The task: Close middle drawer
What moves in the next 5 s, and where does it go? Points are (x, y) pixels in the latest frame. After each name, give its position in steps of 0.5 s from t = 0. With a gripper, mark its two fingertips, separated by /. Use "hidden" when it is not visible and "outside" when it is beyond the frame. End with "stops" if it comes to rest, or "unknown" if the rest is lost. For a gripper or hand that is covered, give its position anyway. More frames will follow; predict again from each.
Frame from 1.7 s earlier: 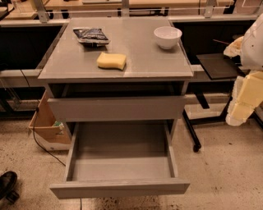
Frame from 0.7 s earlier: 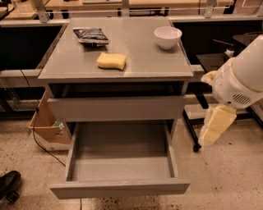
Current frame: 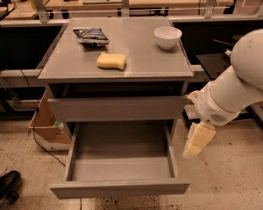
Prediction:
gray drawer: (120, 160) (120, 160) (120, 160) (120, 160) (120, 160) (120, 160) (120, 160) (120, 160) (120, 159) (120, 156) (120, 151)
robot gripper: (188, 156)/(187, 96) (175, 172)/(176, 115) (163, 187)/(166, 132) (153, 199)/(157, 146) (146, 204)/(152, 154) (141, 204)/(148, 157) (140, 199)/(147, 154) (139, 193)/(145, 153) (138, 189)/(143, 157) (136, 182)/(140, 161) (136, 173)/(139, 161)

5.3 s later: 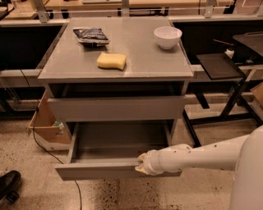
gray drawer: (120, 149) (120, 149) (120, 150) (120, 150) (120, 150) (120, 150) (120, 150) (120, 150) (120, 147) (120, 143) (120, 138)
robot gripper: (136, 169)/(139, 158) (137, 168)/(139, 158) (137, 168)/(140, 159) (136, 175)/(140, 156) (134, 182)/(140, 154) (135, 179)/(138, 163) (135, 176)/(136, 173) (138, 176)/(139, 172) (140, 171)/(141, 168) (139, 163)/(140, 159) (137, 156)/(138, 152)

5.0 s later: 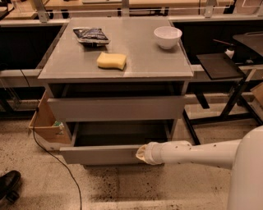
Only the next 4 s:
gray drawer: (120, 138) (120, 135) (120, 132) (120, 130) (120, 128) stops
robot gripper: (137, 156)/(138, 152) (139, 151)/(140, 148) (140, 147)/(141, 145) (140, 144)/(141, 141) (140, 141)/(141, 138) (143, 145)/(143, 142) (148, 149)/(148, 146) (151, 151)/(152, 147) (153, 151)/(154, 148)

